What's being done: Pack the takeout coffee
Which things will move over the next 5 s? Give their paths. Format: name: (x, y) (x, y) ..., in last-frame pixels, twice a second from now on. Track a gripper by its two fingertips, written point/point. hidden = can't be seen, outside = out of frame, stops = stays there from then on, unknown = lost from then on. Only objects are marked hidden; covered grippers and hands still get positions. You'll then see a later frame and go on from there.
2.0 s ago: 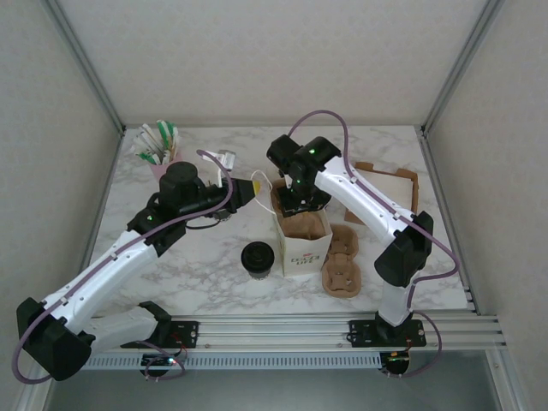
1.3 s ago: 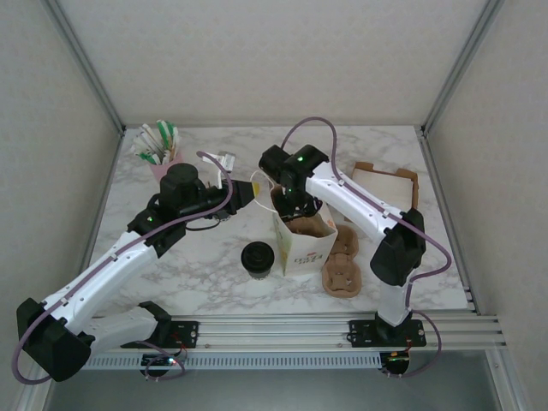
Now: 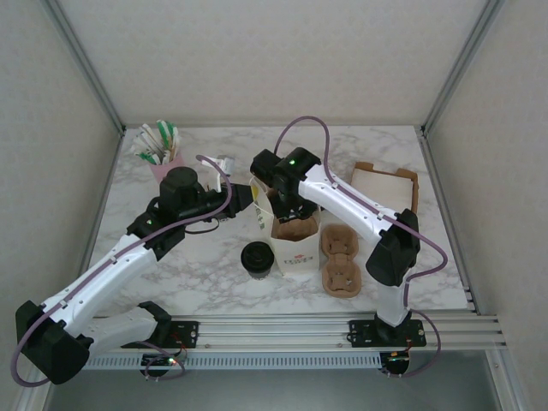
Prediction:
brown pulp cup carrier: (292, 217) (292, 214) (295, 216) (296, 222) (295, 226) (295, 228) (294, 228) (294, 228) (293, 226) stops
robot's left gripper: (256, 189)/(256, 189) (252, 188)/(252, 188) (247, 189)/(247, 189) (247, 190)/(248, 190) (248, 190)/(248, 190) (248, 191)/(248, 191) (247, 187)/(248, 187) (247, 185)/(248, 185) (246, 185)/(248, 185) (243, 180)/(249, 181) (241, 176)/(254, 176)
robot's right gripper: (289, 218)/(300, 215) (288, 215)/(299, 212) (290, 217)/(301, 215) (289, 228)/(299, 226) (287, 233)/(297, 231) (289, 234)/(298, 233) (284, 229)/(294, 228) (282, 235)/(295, 233) (283, 233)/(298, 231) (280, 216)/(298, 214) (279, 196)/(297, 194)

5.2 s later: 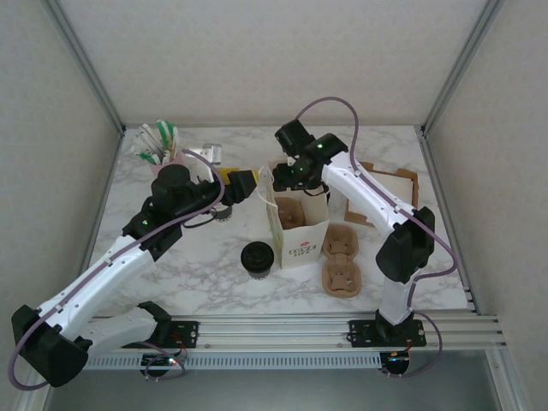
white paper bag with handles: (296, 212) (293, 207) (292, 204) (290, 202) (290, 202) (290, 202) (290, 201) (288, 193) (285, 183) stops
brown pulp cup carrier: (293, 223) (289, 220) (289, 219) (289, 218) (289, 218) (289, 218) (288, 217) (287, 210) (285, 202) stops
robot's left gripper: (239, 170)/(256, 172) (232, 168)/(253, 170) (225, 165)/(248, 167) (214, 165)/(236, 167) (204, 182)/(226, 184) (210, 207)/(232, 205) (214, 203)/(236, 200) (217, 200)/(240, 197) (219, 197)/(240, 194) (208, 193)/(228, 190) (203, 196)/(225, 192)
robot's right gripper: (281, 185)/(299, 184) (271, 173)/(289, 171) (272, 169)/(294, 166) (279, 164)/(310, 162) (304, 197)/(335, 193) (315, 225)/(345, 225) (313, 229)/(341, 229) (312, 220)/(340, 220) (308, 210)/(338, 211) (321, 211)/(354, 217) (305, 216)/(334, 222)

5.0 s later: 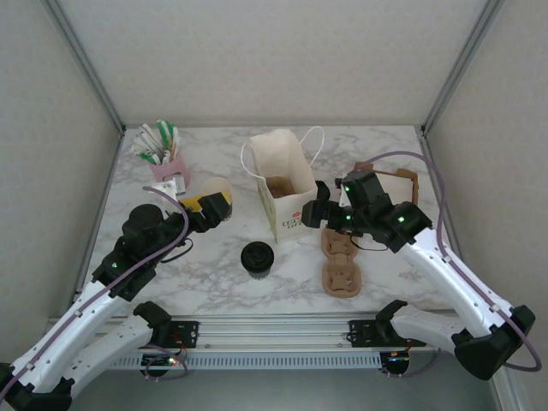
robot's left gripper: (203, 196)/(225, 192) (200, 214)/(224, 208) (188, 219)/(206, 208) (184, 221)/(202, 209) (181, 220)/(200, 208) (181, 220)/(200, 208) (181, 220)/(199, 208) (180, 220)/(199, 207) stops
robot's right gripper: (306, 216)/(335, 221) (265, 242)/(297, 231) (249, 257)/(273, 240) (244, 257)/(267, 237) (243, 260)/(266, 240) (244, 264)/(267, 244) (246, 268)/(267, 248) (249, 268)/(269, 249) (248, 268)/(269, 247) (247, 266)/(267, 247) (245, 263)/(265, 245)

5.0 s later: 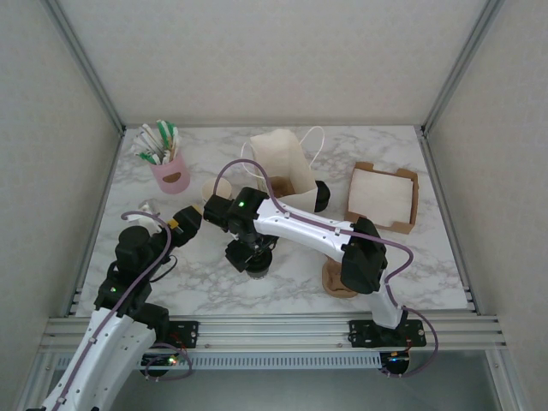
coffee cup with black lid: (258, 259) (258, 259) (258, 259) (258, 259) (260, 261) (262, 253) (270, 232) (284, 195) (292, 176) (295, 172) (296, 172)
robot's left gripper: (176, 219)/(195, 207) (176, 219)/(195, 207) (176, 219)/(195, 207) (176, 219)/(195, 207) (176, 217)/(196, 204) (177, 193)/(199, 179) (184, 148)/(207, 134) (206, 126)/(227, 115) (232, 116)/(251, 110) (250, 140)/(265, 137) (257, 150)/(271, 148)
robot's right gripper: (245, 263)/(265, 245) (245, 263)/(265, 245) (245, 264)/(265, 246) (247, 262)/(264, 247) (251, 264)/(270, 249) (256, 256)/(277, 241) (263, 233)/(286, 218) (282, 196)/(307, 185) (297, 172)/(323, 166) (292, 171)/(317, 165) (293, 170)/(318, 164)

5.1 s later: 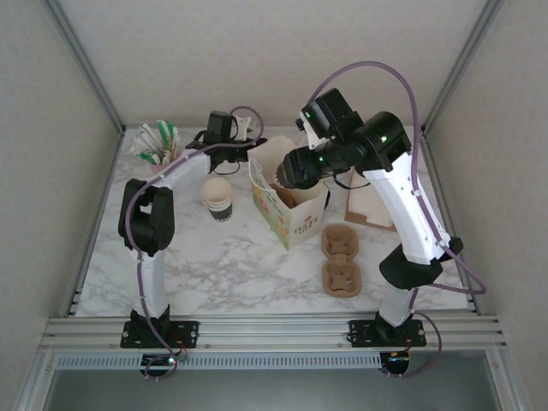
white paper bag with handles: (288, 191) (299, 204) (305, 212) stops
brown pulp cup carrier: (289, 207) (298, 218) (304, 224) (304, 224) (304, 224) (304, 224) hidden hidden hidden hidden (302, 224)
coffee cup with black lid: (296, 172) (304, 186) (313, 199) (315, 205) (314, 210) (316, 213) (311, 215) (305, 218) (306, 219) stops
robot's left gripper: (260, 152)/(274, 150) (275, 165)/(288, 164) (275, 165)/(289, 165) (245, 148)/(262, 145) (224, 164)/(240, 160) (243, 188)/(256, 186) (248, 188)/(261, 187) (253, 176)/(266, 174) (254, 175)/(266, 173) (238, 173)/(255, 171) (217, 173)/(242, 172)
robot's right gripper: (294, 170)/(319, 164) (300, 185)/(325, 178) (306, 198)/(331, 191) (307, 203)/(332, 195) (304, 208)/(328, 201) (305, 214)/(329, 206) (302, 217)/(325, 210) (293, 218)/(316, 211) (296, 223)/(319, 216) stops

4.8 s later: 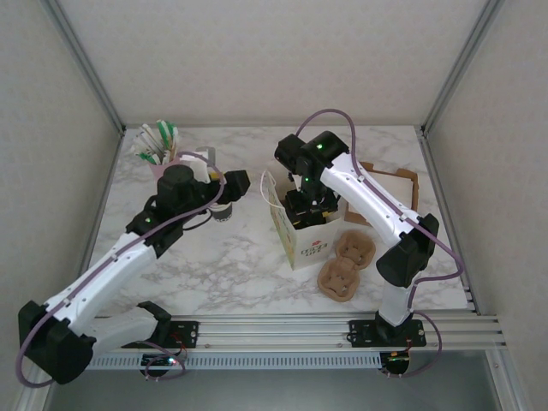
robot's left gripper: (223, 173)/(246, 172) (216, 174)/(242, 174) (218, 175)/(243, 175) (222, 181)/(246, 183) (223, 182)/(247, 183) (227, 183)/(250, 186) (227, 184)/(251, 186) (227, 184)/(251, 186) (227, 183)/(250, 186) (230, 187)/(248, 187) (230, 187)/(248, 187)
robot's right gripper: (298, 221)/(321, 215) (300, 220)/(323, 213) (302, 219)/(325, 213) (303, 222)/(326, 215) (304, 222)/(327, 216) (307, 228)/(329, 221) (306, 227)/(328, 220) (305, 226)/(327, 220) (305, 226)/(327, 219) stops

